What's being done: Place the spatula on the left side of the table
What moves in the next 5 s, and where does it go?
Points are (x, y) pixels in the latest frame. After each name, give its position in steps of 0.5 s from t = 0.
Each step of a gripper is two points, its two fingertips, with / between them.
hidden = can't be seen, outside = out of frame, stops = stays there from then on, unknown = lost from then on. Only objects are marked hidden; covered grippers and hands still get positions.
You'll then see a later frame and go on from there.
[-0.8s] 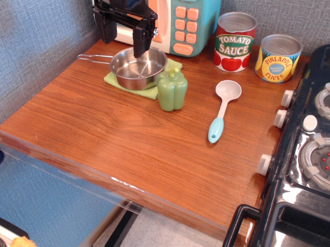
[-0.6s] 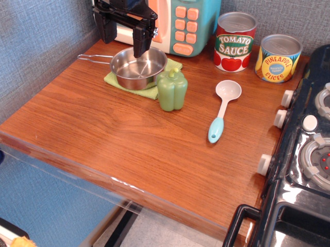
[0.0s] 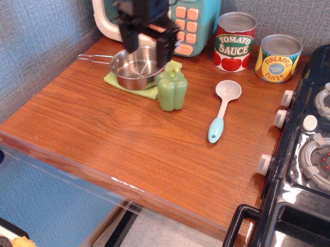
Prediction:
white spoon with light blue handle: (224, 109) (224, 109) (224, 109) (224, 109) (224, 109) (221, 109) (237, 106) (250, 65) (159, 46) (90, 66) (82, 88)
black robot gripper: (131, 51)/(162, 66) (182, 64)/(216, 82) (197, 103)/(233, 123) (199, 134)/(235, 150) (193, 134)/(229, 146) (193, 134)/(220, 142) (211, 131)/(228, 137) (215, 93)/(233, 100) (124, 75)/(143, 81) (60, 92)/(75, 98) (54, 111)/(68, 117)

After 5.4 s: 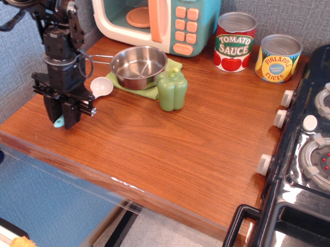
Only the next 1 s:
white spoon with light blue handle: (83, 102) (73, 109) (73, 109)
black robot gripper: (55, 122)/(69, 128) (43, 122)/(65, 130) (42, 118)/(71, 129)

